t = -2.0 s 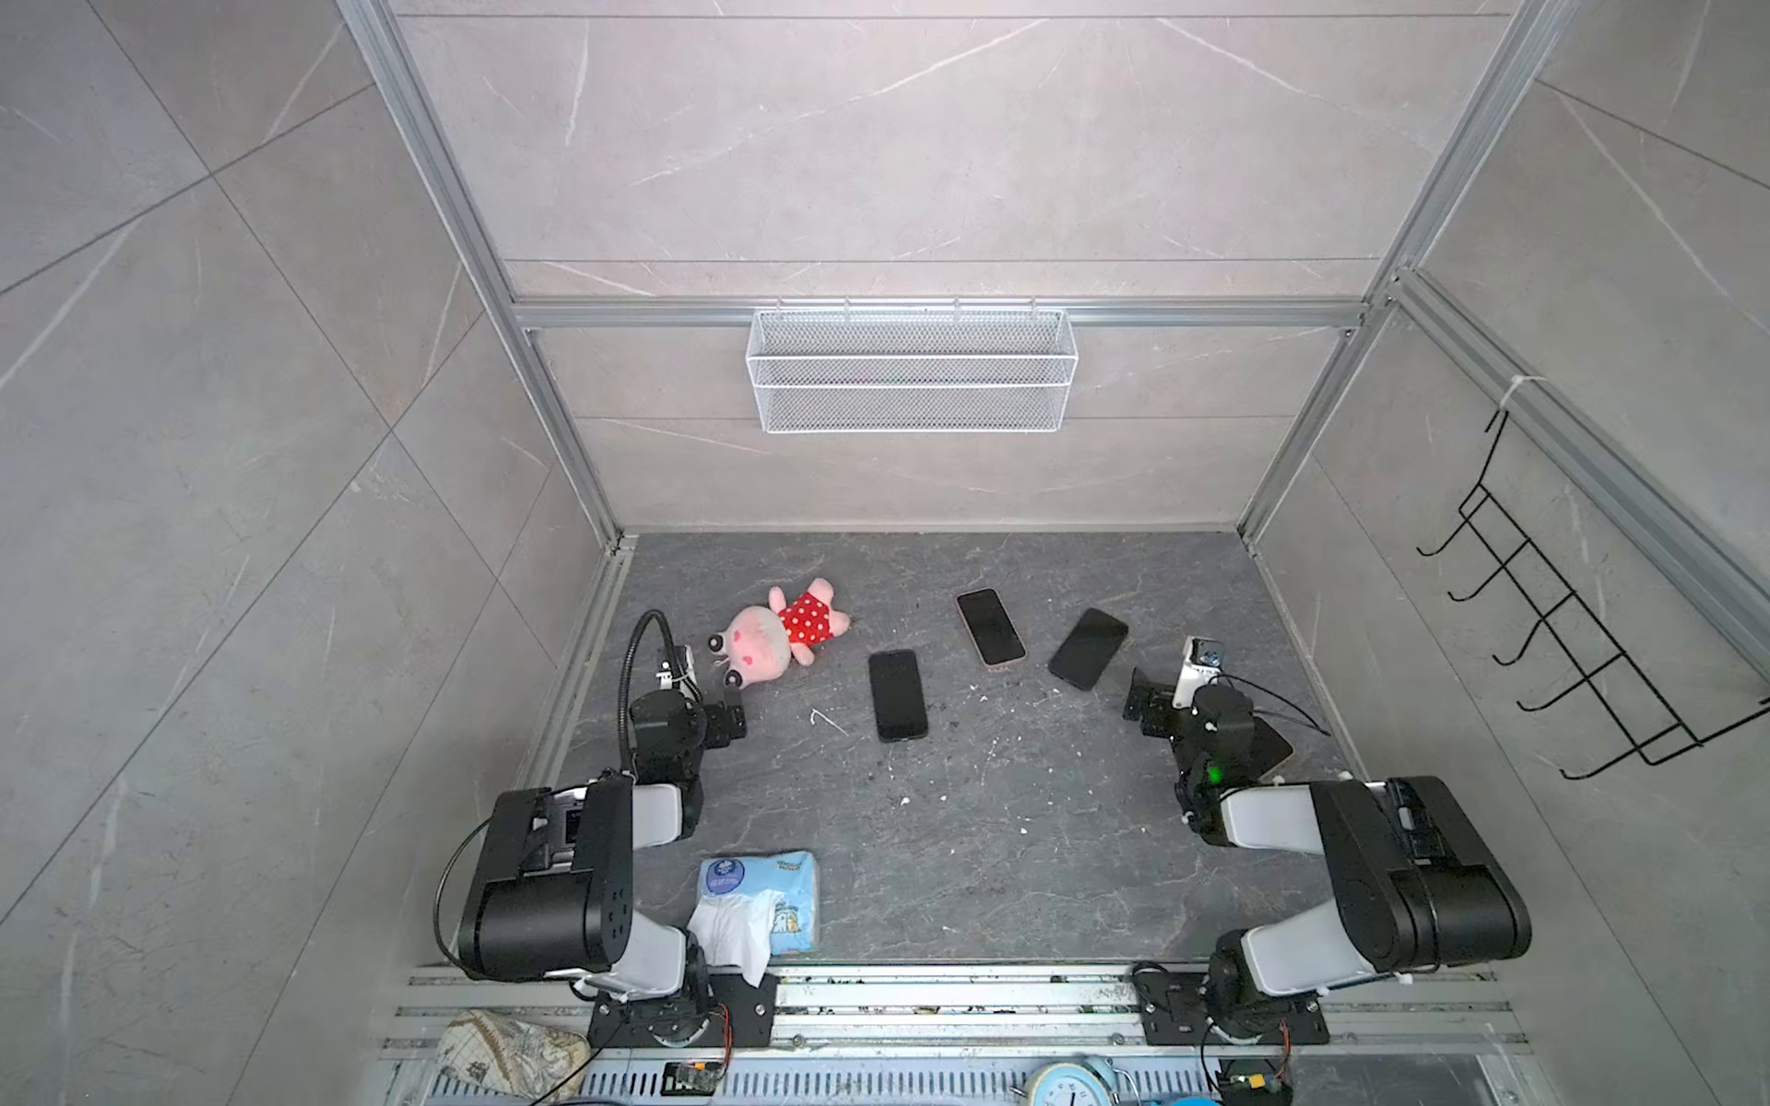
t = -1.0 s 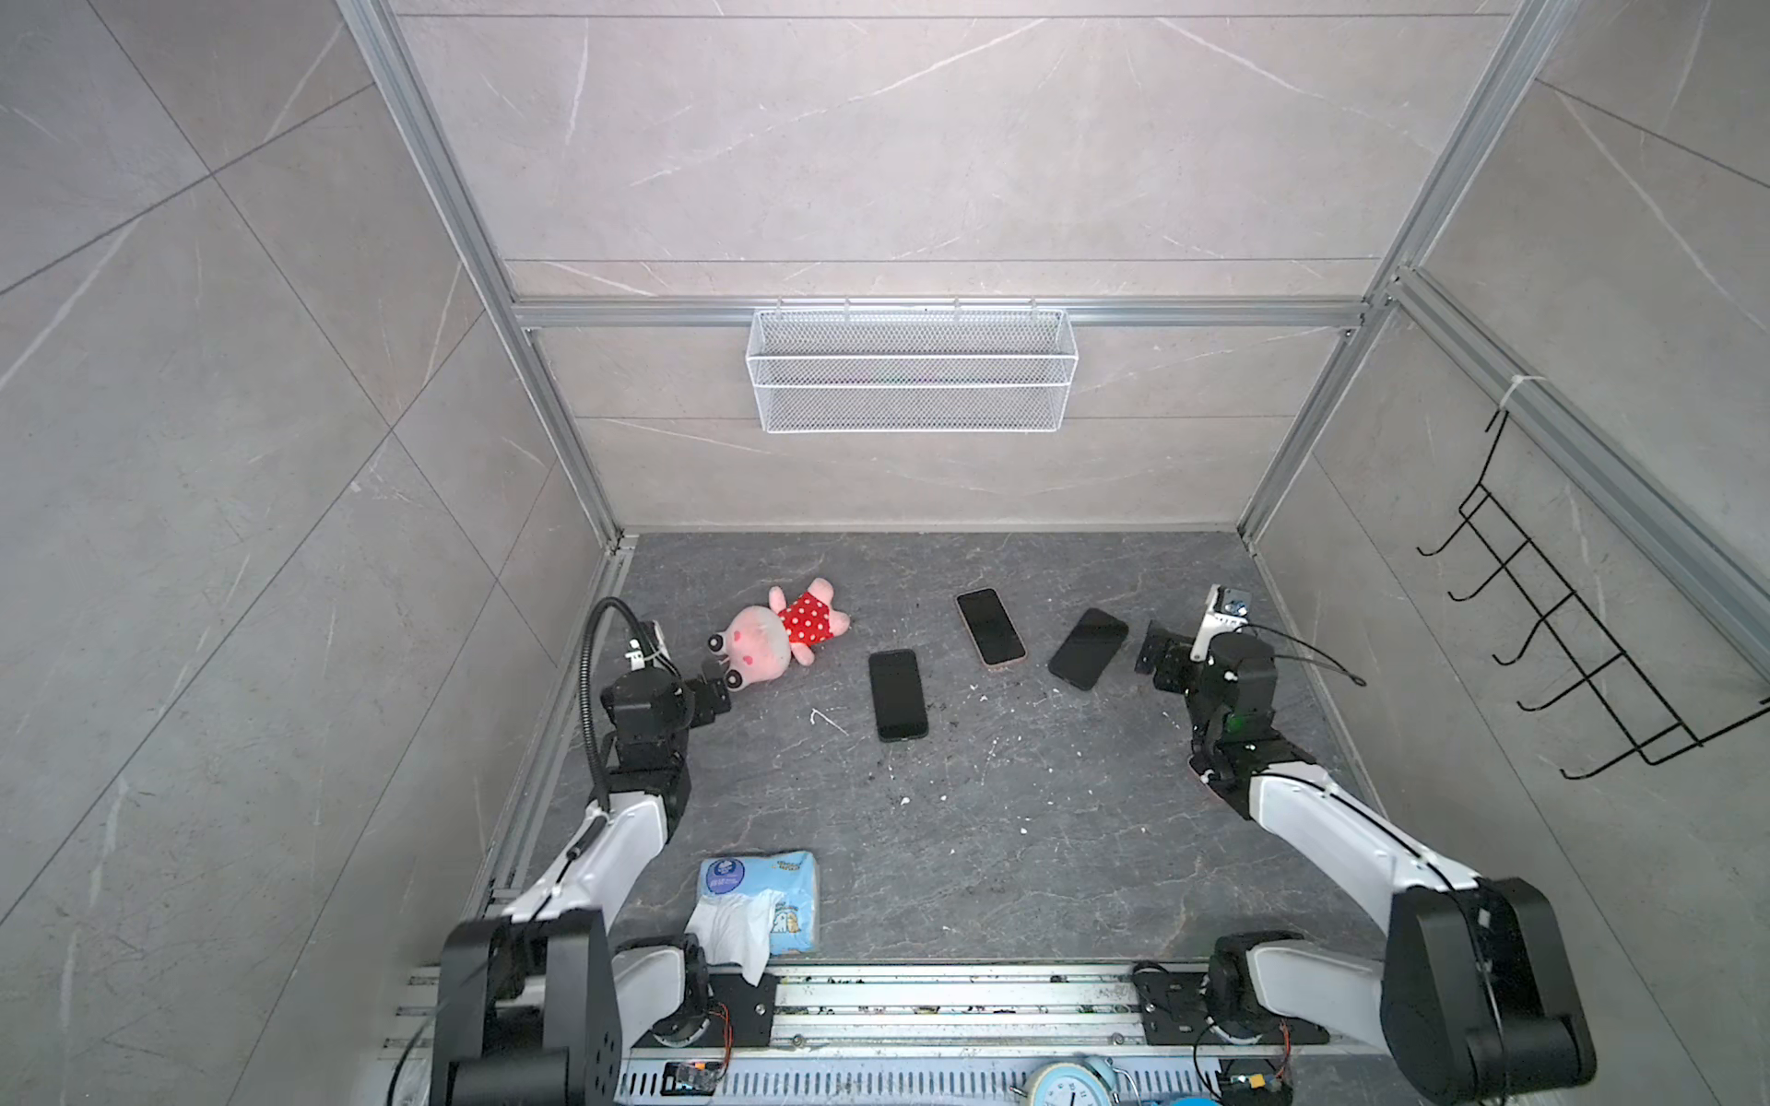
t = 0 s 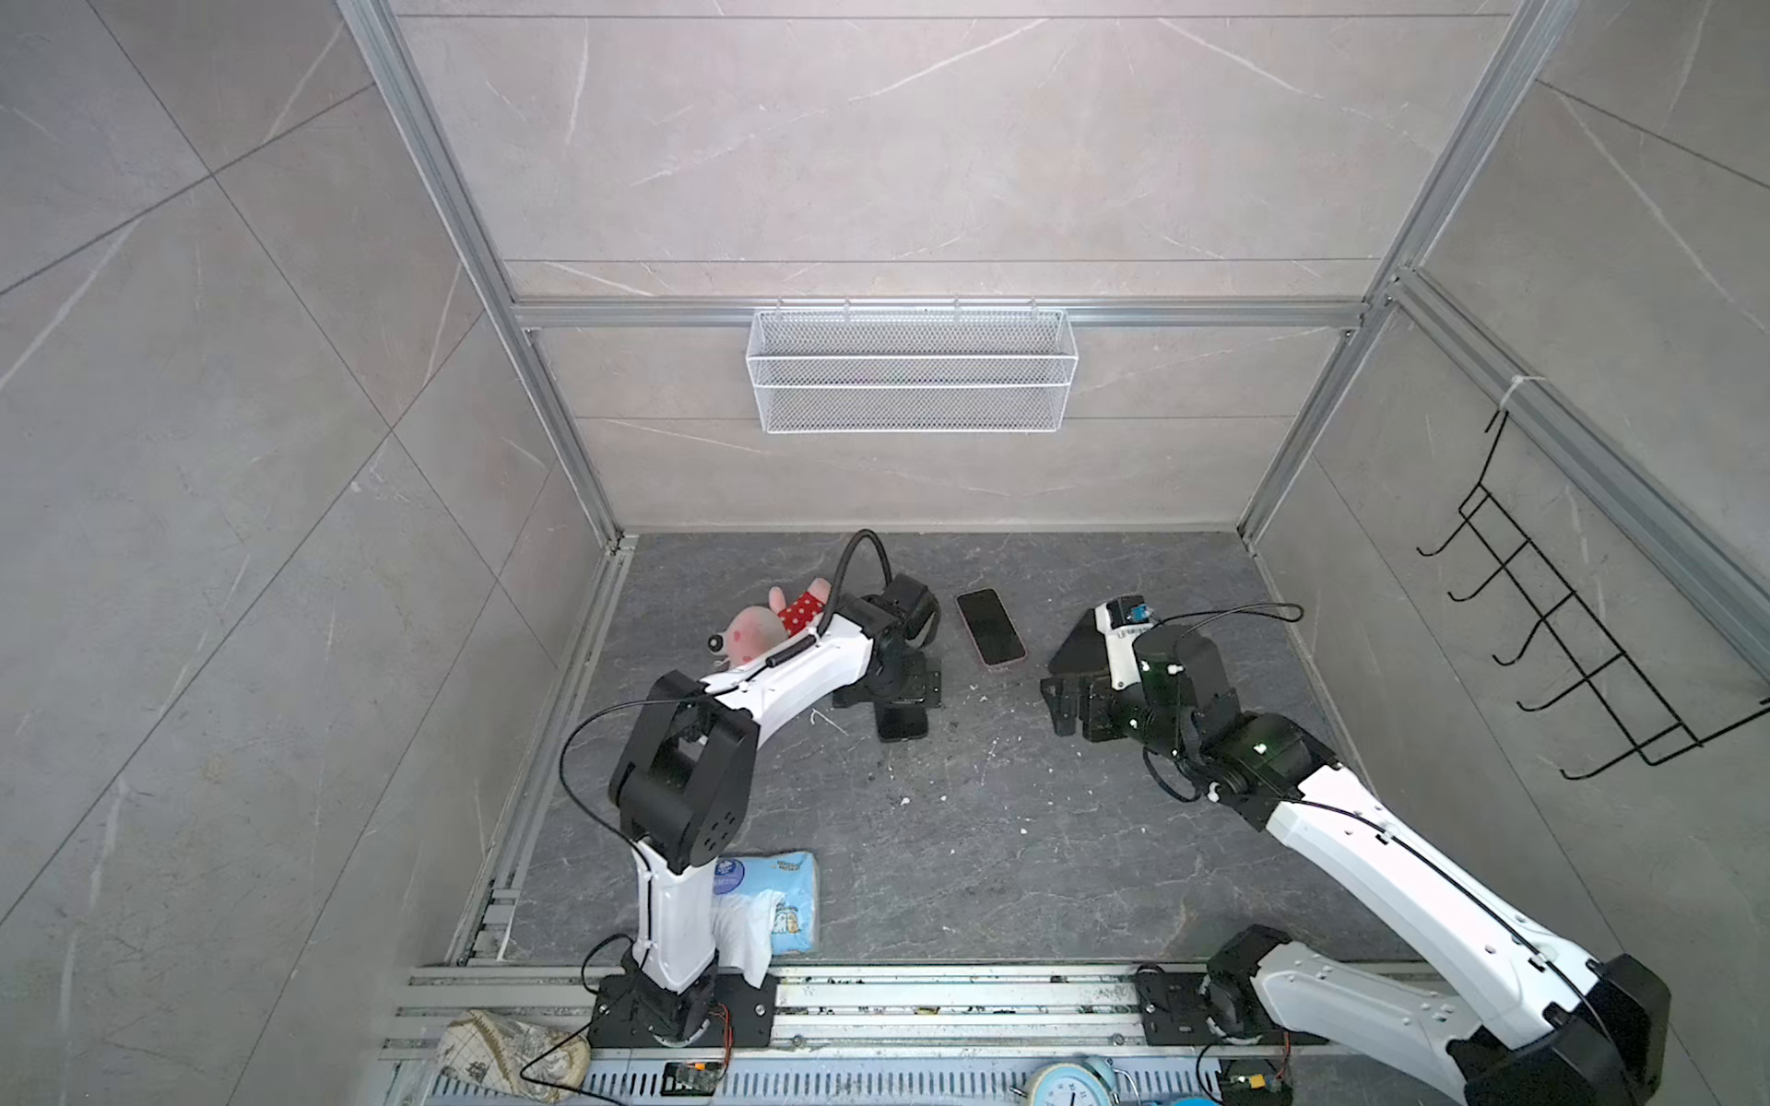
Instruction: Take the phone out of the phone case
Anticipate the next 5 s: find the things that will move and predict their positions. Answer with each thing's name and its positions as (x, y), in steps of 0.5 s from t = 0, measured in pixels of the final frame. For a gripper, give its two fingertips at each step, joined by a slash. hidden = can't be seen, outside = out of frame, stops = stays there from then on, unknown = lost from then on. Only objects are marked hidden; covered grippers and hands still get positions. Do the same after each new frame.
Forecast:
black smartphone: (896, 694) (896, 694) (896, 694) (896, 694) (895, 697) (894, 704) (905, 720) (919, 724) (937, 727) (976, 611) (971, 608)
black phone case: (896, 694) (896, 694) (896, 694) (896, 694) (895, 697) (894, 704) (905, 720) (919, 724) (937, 727) (976, 611) (971, 608)
left gripper: (932, 694)/(857, 697) (940, 688)/(855, 691) (935, 672)/(852, 677) (935, 672)/(854, 677) (931, 674)/(857, 681) (922, 679)/(857, 688) (923, 690)/(860, 703) (933, 686)/(872, 707) (946, 681)/(896, 701) (965, 647)/(957, 664) (971, 606)/(968, 614)
right gripper: (1054, 724)/(1051, 686) (1007, 769)/(990, 727) (987, 780)/(968, 738) (985, 780)/(965, 737) (975, 783)/(954, 740) (959, 790)/(937, 751) (954, 763)/(938, 731) (942, 763)/(938, 735) (956, 756)/(953, 733) (990, 653)/(987, 639) (985, 644)/(982, 636)

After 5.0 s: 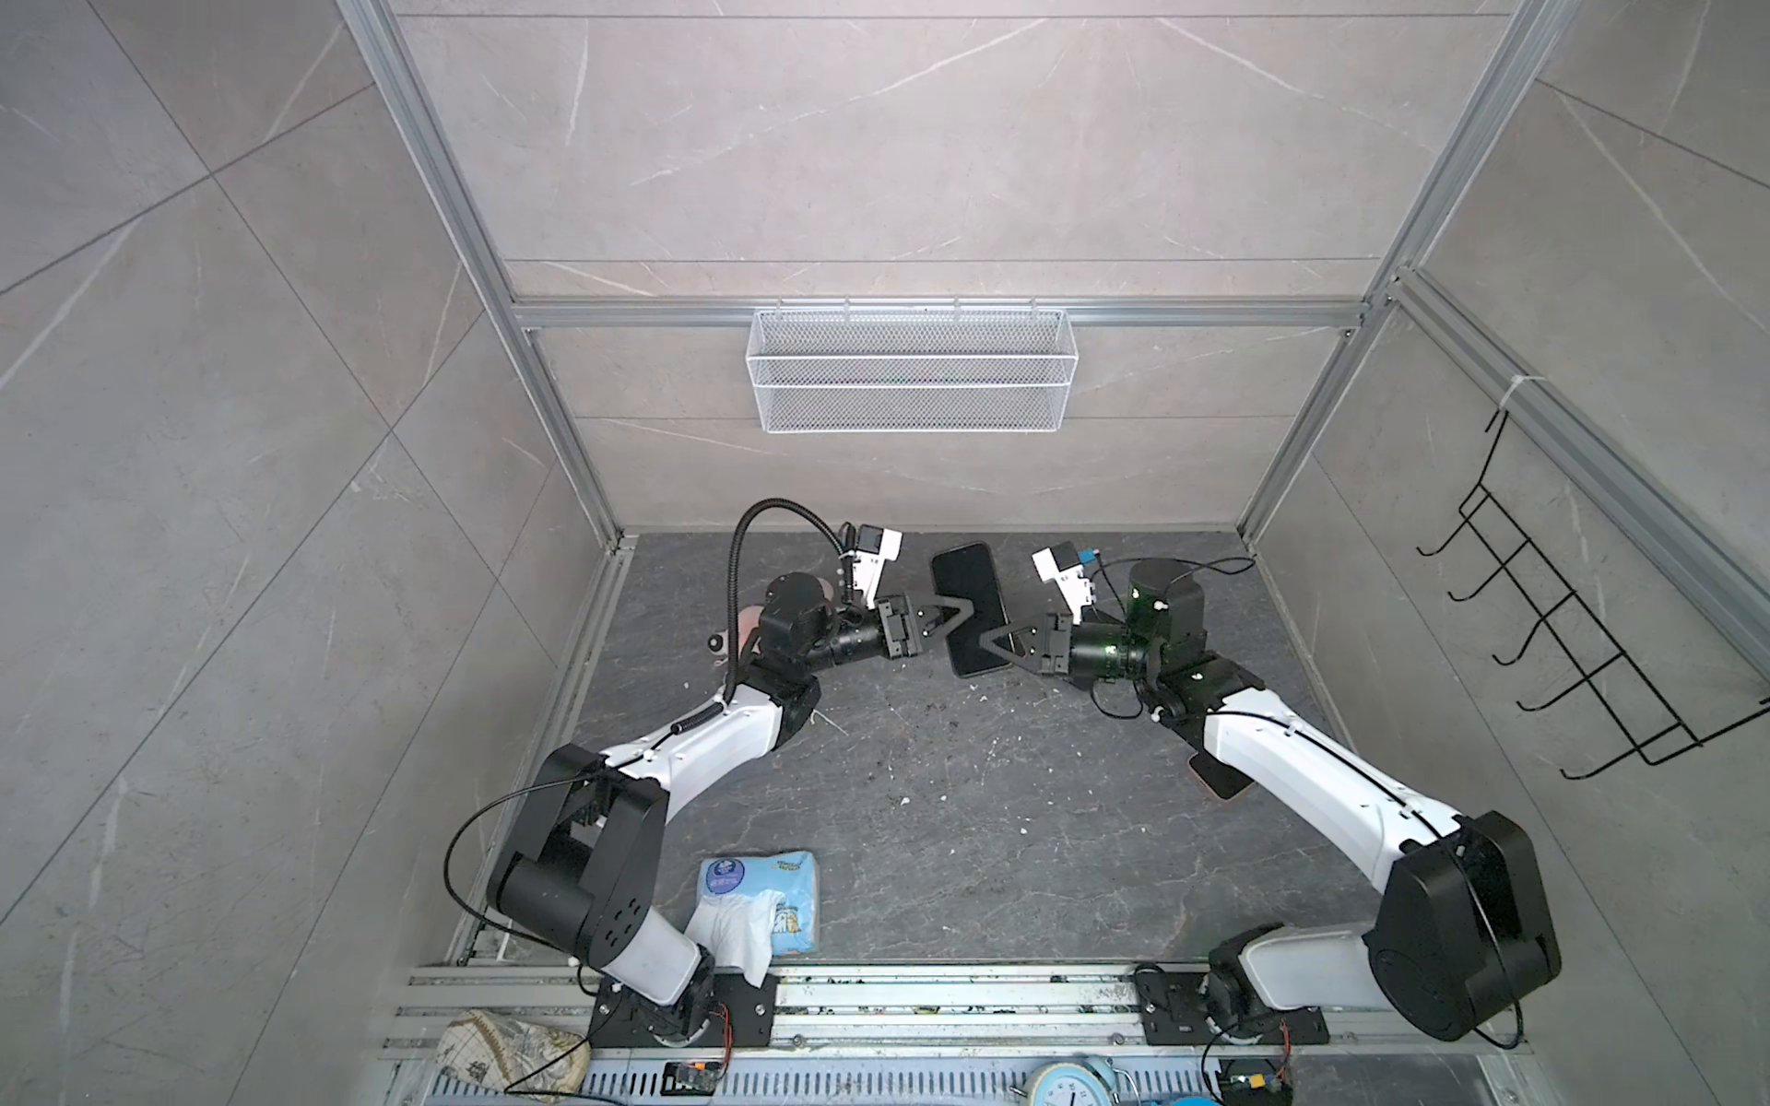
black smartphone: (971, 608) (973, 606) (975, 604) (958, 590) (939, 574) (942, 571) (945, 568) (946, 564) (946, 565) (944, 573) (946, 585)
black phone case: (971, 608) (973, 606) (975, 604) (958, 590) (939, 574) (942, 571) (945, 568) (946, 564) (946, 565) (944, 573) (946, 585)
left gripper: (971, 606)/(968, 614) (962, 592)/(962, 600) (967, 588)/(967, 596) (946, 578)/(949, 587) (922, 569)/(928, 577) (924, 567)/(931, 575) (926, 565)/(934, 573) (926, 561)/(935, 570) (926, 562)/(935, 570) (924, 571)/(933, 579) (926, 578)/(935, 587)

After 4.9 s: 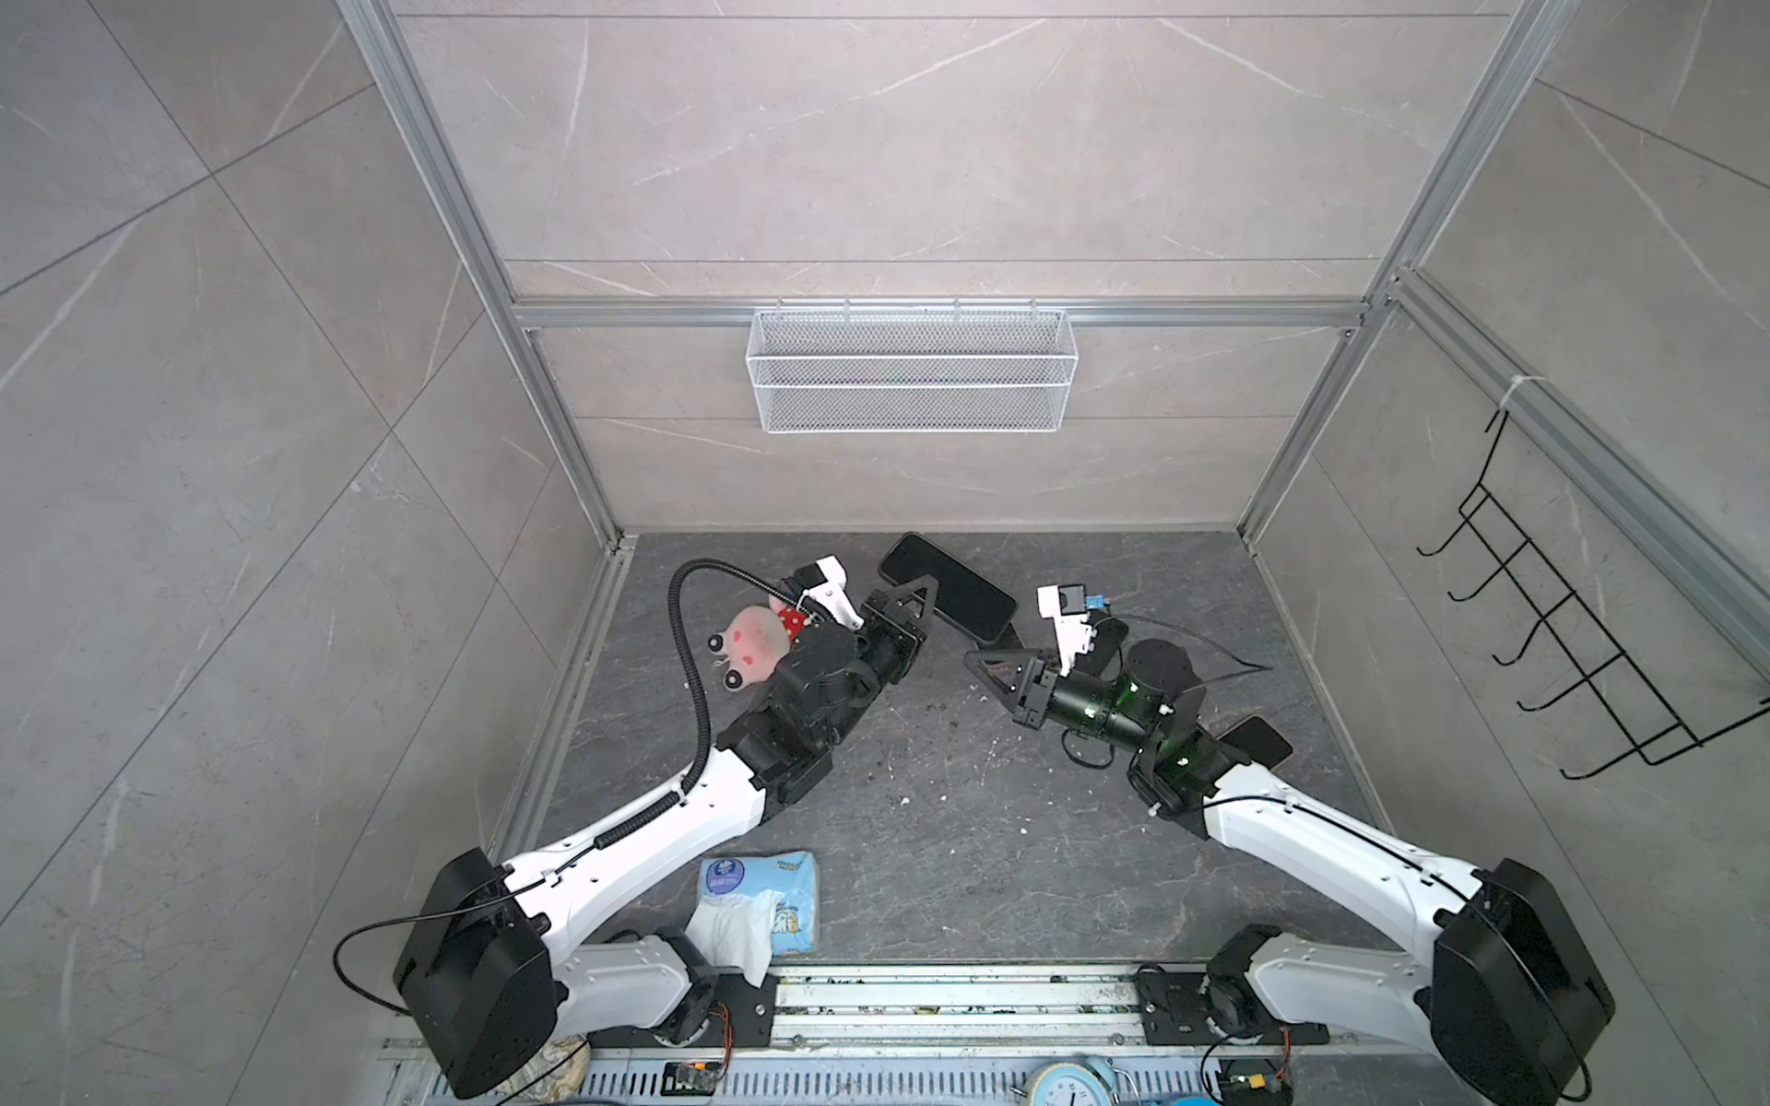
left gripper: (929, 581)/(938, 589) (918, 572)/(926, 581) (920, 574)/(928, 582) (920, 576)/(928, 585) (918, 580)/(927, 589) (920, 575)/(928, 584) (924, 572)/(932, 580) (931, 570)/(939, 579) (940, 570)/(948, 579) (921, 562)/(925, 573) (907, 559)/(907, 568)
right gripper: (965, 664)/(976, 650) (965, 683)/(979, 661) (965, 662)/(972, 649) (963, 651)/(966, 643) (962, 655)/(965, 646) (962, 645)/(965, 636) (965, 641)/(970, 631) (970, 646)/(981, 632) (975, 648)/(988, 632) (992, 662)/(1009, 644) (1008, 683)/(1036, 655)

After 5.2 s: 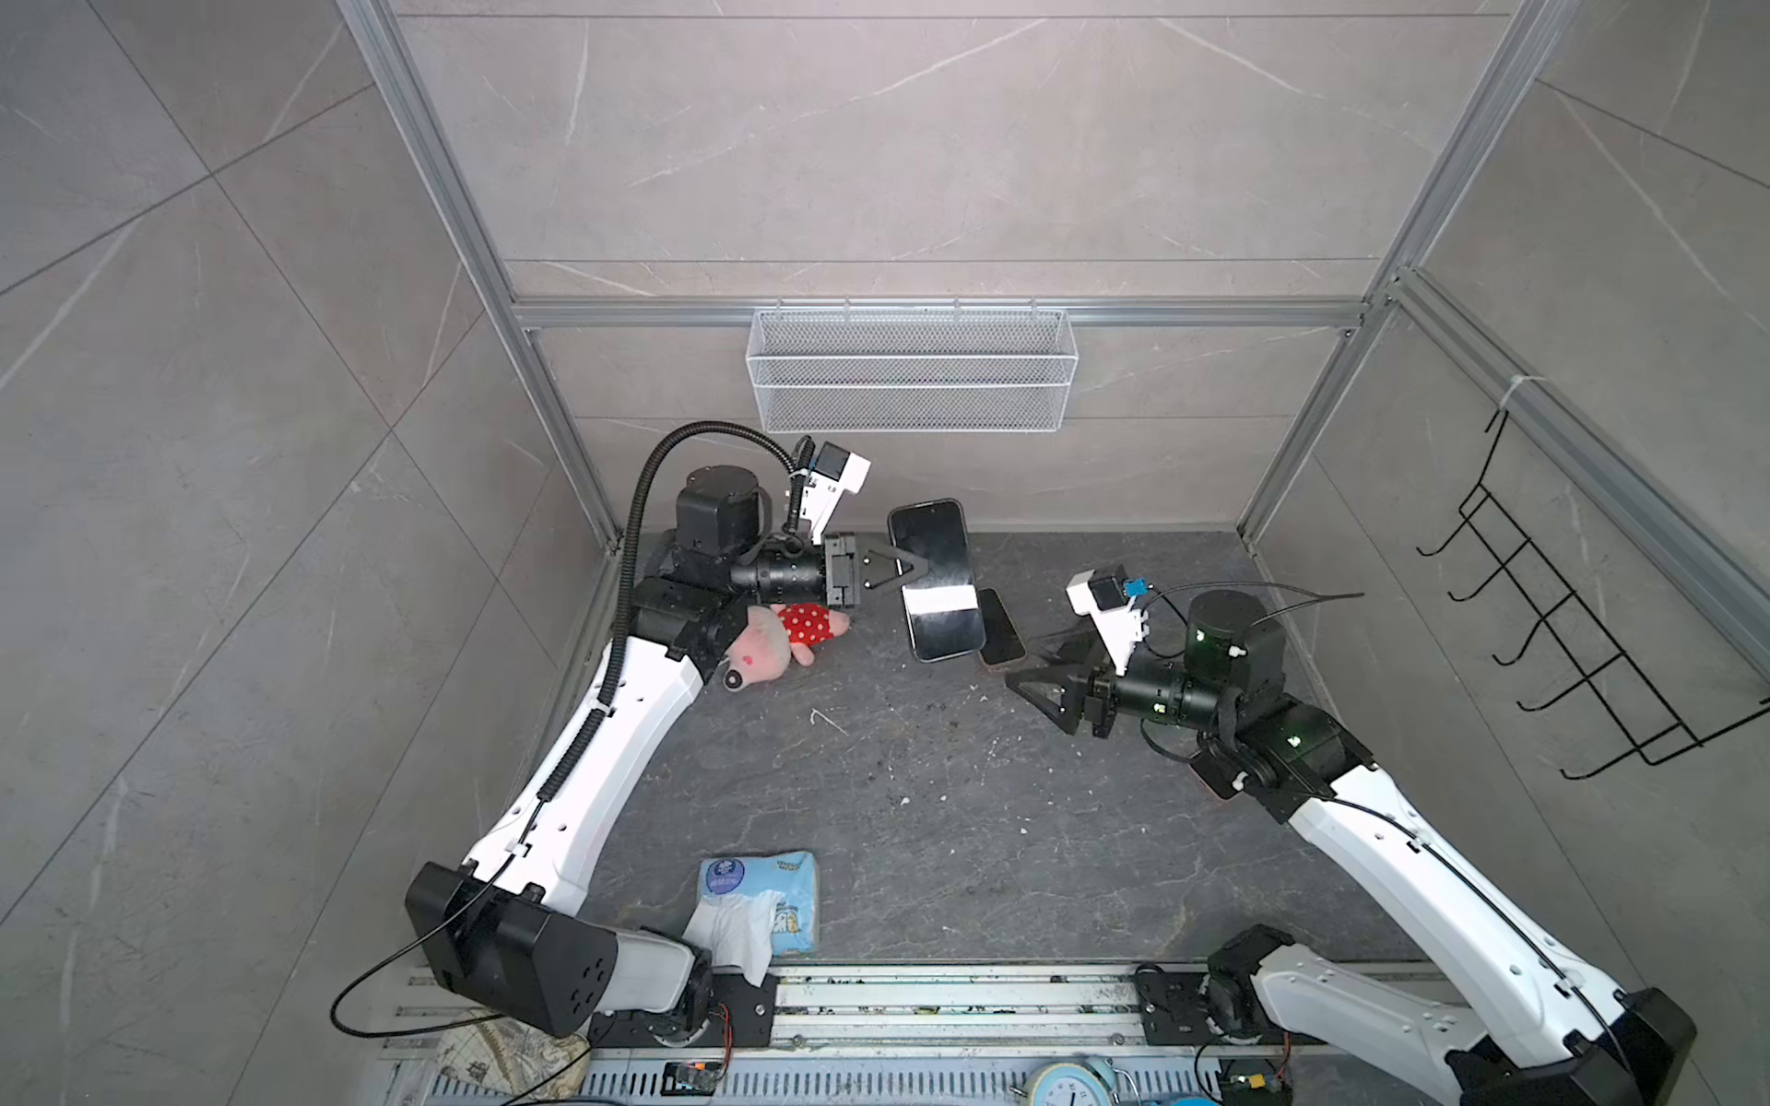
black smartphone: (935, 578) (943, 614) (951, 628) (957, 633) (957, 633) (961, 634) (975, 636) (979, 638) (971, 632) (943, 608) (948, 602)
black phone case: (935, 578) (943, 614) (951, 628) (957, 633) (957, 633) (961, 634) (975, 636) (979, 638) (971, 632) (943, 608) (948, 602)
left gripper: (924, 564)/(921, 572) (935, 600)/(932, 608) (943, 614)/(940, 622) (949, 619)/(946, 628) (949, 619)/(946, 628) (954, 617)/(952, 625) (973, 610)/(970, 619) (980, 607)/(977, 618) (971, 601)/(970, 612) (935, 575)/(938, 586) (937, 566)/(940, 577)
right gripper: (1007, 683)/(1040, 650) (990, 702)/(1007, 666) (979, 705)/(990, 669) (976, 699)/(984, 678) (976, 694)/(980, 681) (975, 697)/(978, 686) (977, 706)/(981, 694) (972, 709)/(976, 696) (970, 703)/(977, 687) (979, 674)/(987, 653) (974, 660)/(979, 652)

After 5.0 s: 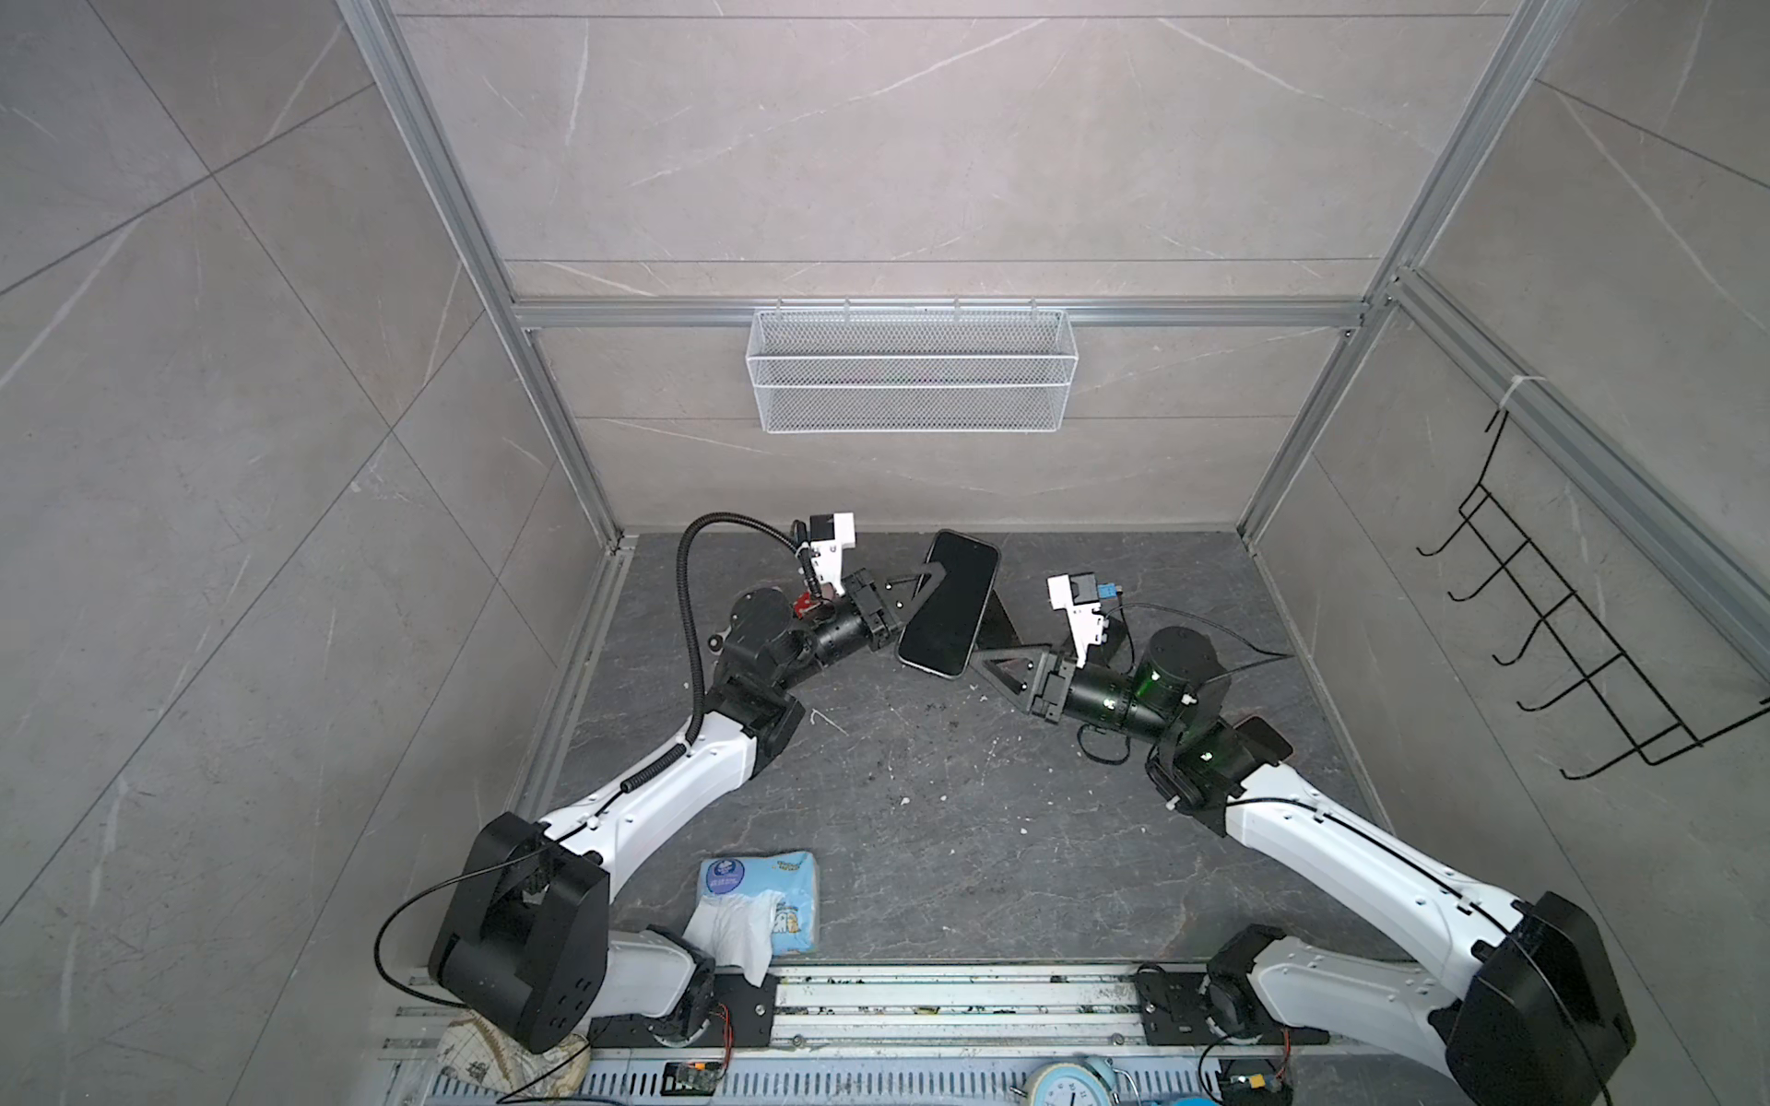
black smartphone: (949, 603) (947, 597) (954, 604) (959, 643) (963, 690) (968, 711) (973, 731) (973, 743) (968, 748) (950, 748) (898, 745)
black phone case: (949, 603) (947, 597) (954, 604) (959, 648) (964, 701) (972, 722) (980, 742) (984, 754) (981, 760) stops
left gripper: (938, 567)/(940, 578) (938, 562)/(941, 573) (944, 570)/(947, 581) (933, 622)/(935, 639) (922, 683)/(922, 709) (939, 712)/(942, 740) (956, 741)/(961, 771) (964, 750)/(969, 779) (961, 753)/(966, 780) (949, 754)/(952, 778) (929, 752)/(935, 773)
right gripper: (973, 661)/(979, 653) (975, 658)/(980, 650) (973, 671)/(981, 652) (973, 700)/(983, 679) (976, 731)/(986, 713) (986, 748)/(994, 727) (996, 765)/(1002, 741) (996, 776)/(1002, 752) (992, 784)/(997, 760) (988, 791)/(994, 769) (994, 802)/(999, 780)

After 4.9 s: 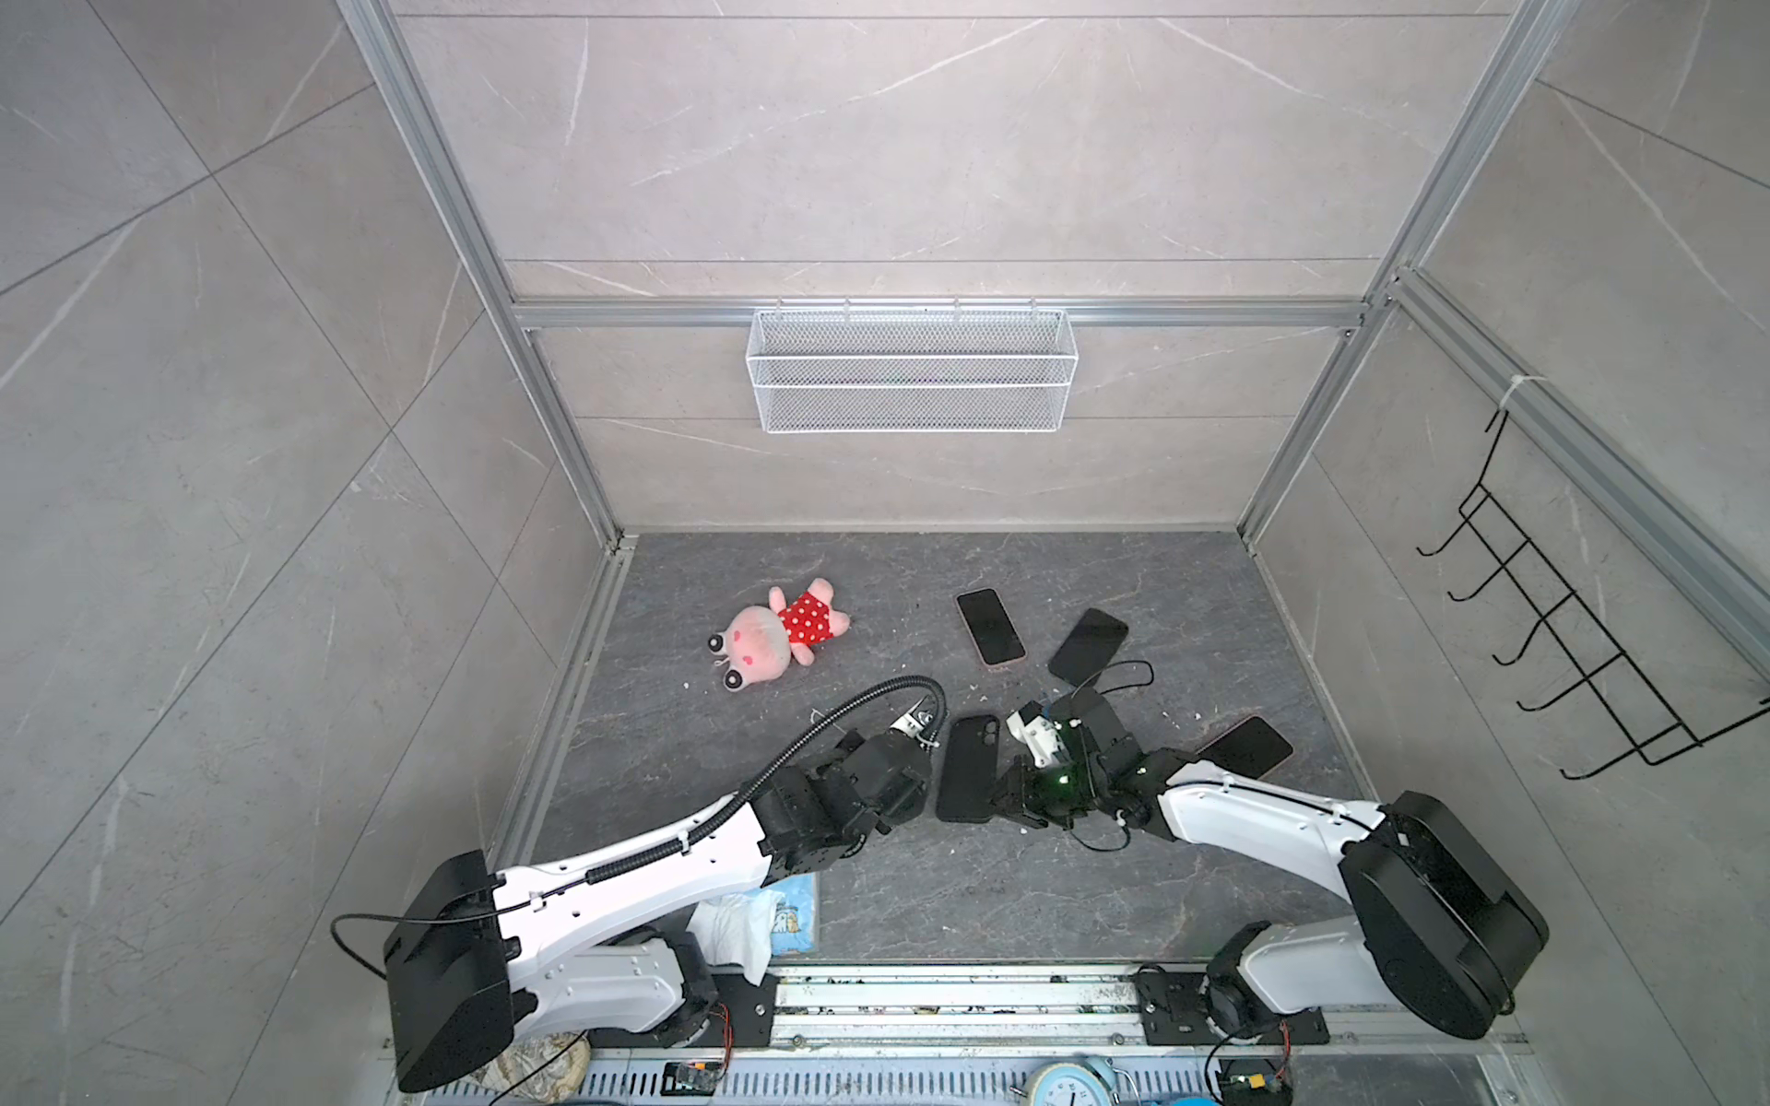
black smartphone: (902, 744) (885, 752) (890, 758) (896, 765) (887, 771) (856, 776) (826, 782) (807, 785) stops
black phone case: (968, 766) (973, 769) (973, 768) (973, 767) (958, 767) (921, 771) (883, 775) (860, 777) stops
left gripper: (915, 752)/(921, 771) (982, 749)/(993, 780) (987, 765)/(1002, 789) (992, 781)/(1012, 799) (978, 785)/(995, 799) (934, 770)/(938, 787) (889, 755)/(881, 774) (870, 744)/(857, 771) (891, 737)/(886, 775) (920, 726)/(915, 763) (929, 713)/(923, 749)
right gripper: (993, 802)/(998, 780) (998, 805)/(1001, 780) (999, 796)/(1002, 771) (1000, 788)/(1003, 763) (985, 784)/(987, 757) (946, 788)/(945, 756) (906, 791)/(902, 755) (902, 784)/(897, 744) (941, 740)/(934, 700) (964, 668)/(952, 630) (975, 647)/(961, 604)

